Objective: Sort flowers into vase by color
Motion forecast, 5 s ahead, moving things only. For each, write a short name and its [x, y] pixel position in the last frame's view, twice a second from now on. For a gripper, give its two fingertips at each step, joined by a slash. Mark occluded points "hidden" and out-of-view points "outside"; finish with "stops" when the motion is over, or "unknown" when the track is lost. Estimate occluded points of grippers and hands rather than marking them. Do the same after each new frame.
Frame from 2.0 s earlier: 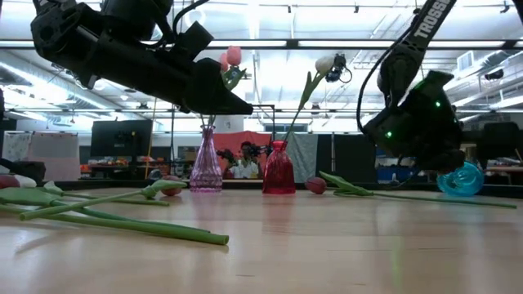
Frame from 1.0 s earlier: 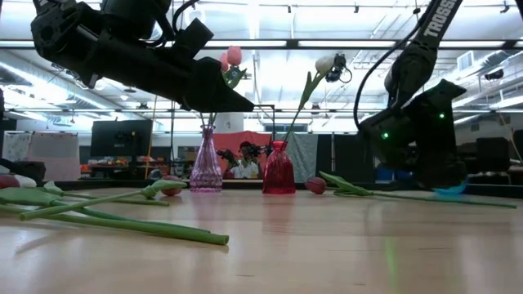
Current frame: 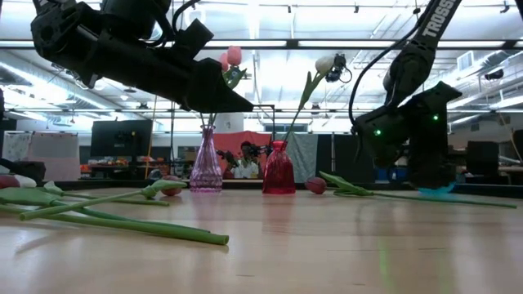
blue glass vase: [435, 177] [415, 178] [395, 178] [397, 178] [396, 178] [399, 178] [403, 178] [415, 179] [435, 179] [429, 178] [436, 178]
robot's right gripper: [433, 183]/[432, 183] [400, 155]/[400, 155] [394, 159]/[385, 156] [384, 162]/[380, 160] [385, 155]/[384, 154] [396, 171]/[385, 167] [384, 171]/[374, 166] [398, 185]/[385, 180] [397, 179]/[393, 177] [407, 155]/[409, 153] [405, 159]/[430, 150]

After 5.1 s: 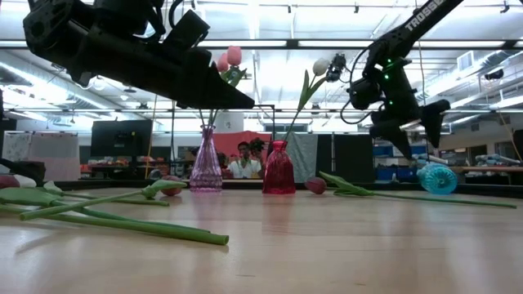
blue glass vase: [437, 178] [433, 178] [423, 178] [422, 178] [403, 140] [355, 100] [317, 106] [278, 145] [269, 166] stops
robot's left gripper: [245, 104]/[253, 104] [243, 111]/[250, 113] [241, 117]/[247, 120] [241, 117]/[248, 119] [242, 116]/[248, 119] [251, 107]/[254, 103] [250, 104]/[255, 92] [246, 114]/[251, 108] [239, 128]/[244, 126] [235, 134]/[241, 132] [239, 126]/[246, 124]
robot's right gripper: [411, 159]/[437, 148] [416, 170]/[446, 160] [406, 181]/[439, 174] [411, 189]/[436, 182] [389, 147]/[415, 147] [341, 98]/[358, 113] [306, 112]/[312, 121] [259, 153]/[267, 156] [256, 168]/[266, 166] [340, 148]/[354, 151] [369, 199]/[380, 194]

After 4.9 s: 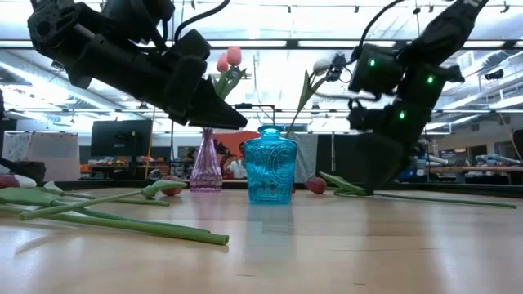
dark red tulip: [388, 194] [391, 194] [376, 139] [298, 45] [279, 37] [269, 36] [253, 23] [250, 48] [252, 82] [247, 77] [246, 77]
robot's left gripper: [239, 126]/[246, 123] [240, 125]/[246, 122] [240, 128]/[248, 119] [263, 75]/[269, 55] [275, 52]/[281, 32] [279, 42]/[279, 41] [256, 19]/[256, 19] [261, 48]/[261, 47] [249, 97]/[254, 87] [150, 156]/[159, 144] [135, 197]/[151, 191]
robot's right gripper: [367, 192]/[379, 188] [377, 196]/[378, 195] [367, 139]/[367, 139] [296, 47]/[296, 47] [268, 16]/[268, 16] [264, 15]/[265, 19] [296, 21]/[298, 36] [298, 27]/[300, 41] [306, 48]/[308, 59] [336, 46]/[337, 53] [340, 81]/[339, 87]

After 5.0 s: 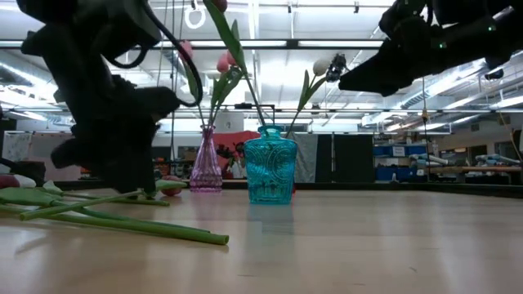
dark red tulip: [110, 198] [135, 186] [143, 114] [174, 24] hidden [268, 2] [276, 2] [280, 2] [297, 6] [291, 19] [283, 44]
dark red tulip: [78, 207] [65, 204] stops
tulip with light green stem: [106, 223] [69, 216] [53, 212] stops
robot's left gripper: [135, 197]/[151, 191] [150, 191]/[151, 191] [163, 119]/[164, 119] [178, 30]/[178, 30] outside outside outside outside outside [177, 1]/outside [155, 61]/[151, 50]
robot's right gripper: [340, 81]/[339, 87] [340, 81]/[339, 85] [358, 69]/[356, 77] [353, 54]/[349, 65] [306, 14]/[305, 26] [271, 8]/[274, 17] [270, 4]/[274, 9] [272, 7]/[272, 8] [301, 3]/[301, 3] [291, 12]/[291, 12] [273, 49]/[273, 50]

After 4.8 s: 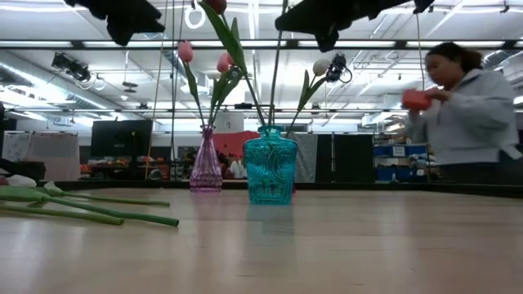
blue glass vase: [270, 166] [279, 166] stops
dark red tulip: [246, 77] [255, 79] stops
dark red tulip: [281, 33] [287, 62] [289, 72] [284, 91] stops
white tulip: [78, 196] [78, 196] [78, 196] [78, 196] [78, 196] [78, 196] [87, 183] [131, 149] [176, 129] [181, 131] [187, 134]
dark red tulip: [65, 203] [65, 203] [65, 203] [65, 203] [65, 203] [65, 203] [65, 203] [78, 208] [103, 215] [116, 215] [130, 214]
tulip with light green stem: [53, 212] [53, 212] [53, 212] [53, 212] [53, 212] [53, 212] [53, 212] [49, 214] [43, 216] stops
robot's left gripper: [166, 32]/[162, 20] [137, 101]/[132, 91] [127, 143]/[119, 138] [101, 181]/[92, 182] [89, 192]/[80, 194] [87, 195]/[79, 197] [109, 189]/[108, 189] [178, 118]/[178, 118] [220, 93]/[220, 93] [229, 88]/[229, 88] [229, 89]/[228, 88]
robot's right gripper: [279, 24]/[279, 25] [283, 73]/[283, 76] [328, 34]/[325, 44] [366, 76]/[364, 83] [362, 74]/[359, 80] [358, 70]/[356, 77] [359, 66]/[356, 74] [362, 29]/[356, 41] [323, 4]/[319, 16] outside/[304, 10] [304, 21]/[304, 21]

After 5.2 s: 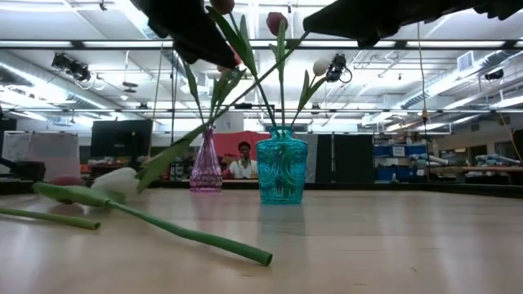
white tulip: [190, 136] [203, 109] [201, 76] [188, 39] [176, 2] hidden hidden hidden [193, 2] [221, 2] [255, 3]
dark red tulip: [135, 214] [142, 212] stops
robot's left gripper: [233, 68]/[230, 61] [236, 70]/[237, 48] [250, 46]/[247, 18] [237, 17]/outside outside outside outside outside outside outside outside
robot's right gripper: [305, 26]/[305, 26] [303, 7]/[303, 7] outside outside outside outside outside outside outside outside outside

